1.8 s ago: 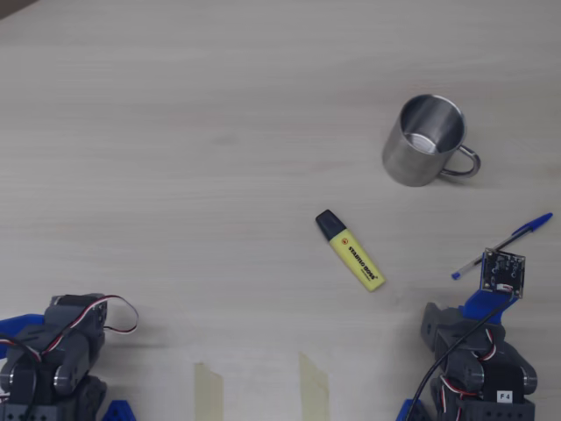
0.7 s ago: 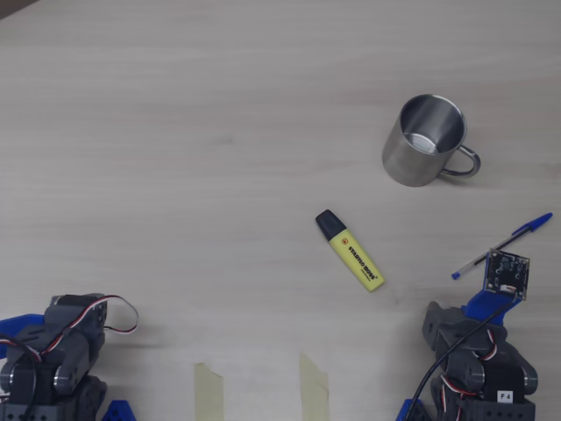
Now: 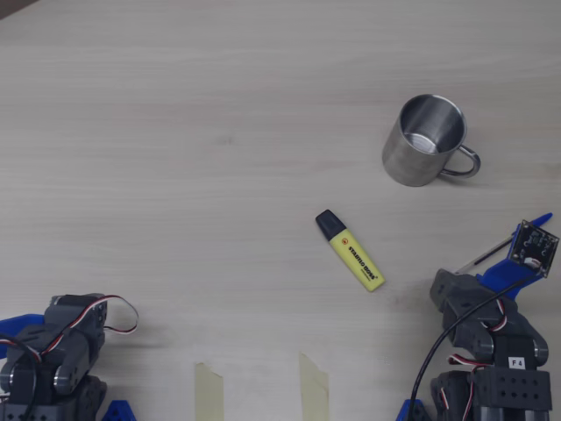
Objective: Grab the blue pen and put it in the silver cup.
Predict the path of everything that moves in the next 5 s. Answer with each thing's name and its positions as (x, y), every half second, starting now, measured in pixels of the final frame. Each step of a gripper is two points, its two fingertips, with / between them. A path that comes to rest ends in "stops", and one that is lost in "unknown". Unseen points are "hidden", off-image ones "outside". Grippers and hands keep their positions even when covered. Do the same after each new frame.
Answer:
blue ballpoint pen: (502, 246) (502, 246) (502, 246) (502, 246) (502, 246) (506, 250) (506, 250) (505, 248) (505, 248) (499, 246) (507, 203)
gripper: (443, 269)/(450, 266) (469, 247)/(476, 246) (498, 236)/(517, 234) (498, 238)/(516, 236) (493, 240)/(510, 238) (481, 256)/(498, 255) (483, 246)/(499, 244) (488, 248)/(501, 247) (488, 250)/(497, 250) (488, 252)/(491, 251) (500, 224)/(503, 223)

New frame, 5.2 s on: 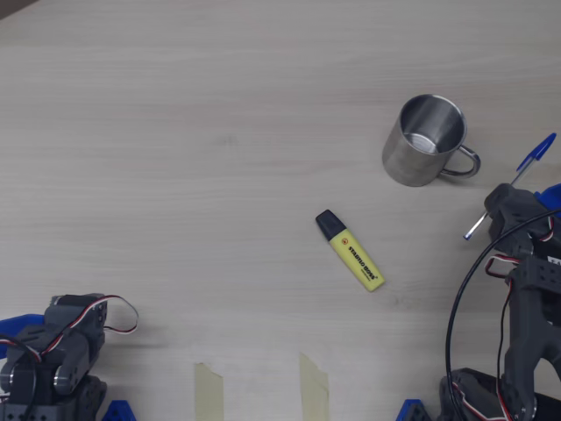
blue ballpoint pen: (510, 186) (532, 120) (518, 94) (504, 92) (490, 90) (478, 86) (472, 90) (469, 100) (482, 122) (484, 125) (461, 116)
silver cup: (427, 140) (427, 140) (427, 140) (427, 140) (427, 140) (427, 140) (427, 141) (428, 141) (448, 150) stops
gripper: (502, 186)/(505, 186) (531, 113)/(535, 113) (506, 98)/(510, 97) (490, 91)/(494, 91) (484, 90)/(488, 90) (473, 82)/(477, 82) (464, 90)/(467, 90) (468, 107)/(471, 106) (476, 135)/(479, 134) (477, 139)/(480, 138) (479, 139)/(489, 136)

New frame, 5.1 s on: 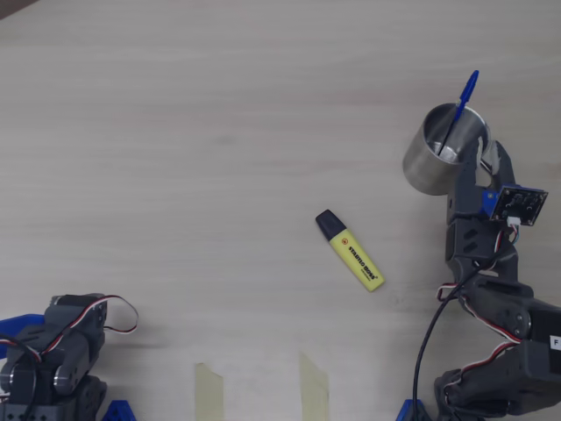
gripper: (481, 136)/(491, 133) (505, 109)/(515, 107) (522, 99)/(533, 97) (530, 112)/(530, 112) (519, 148)/(520, 148) (499, 181)/(499, 181) (464, 226)/(464, 226) (442, 274)/(442, 274) (436, 304)/(436, 304) stops

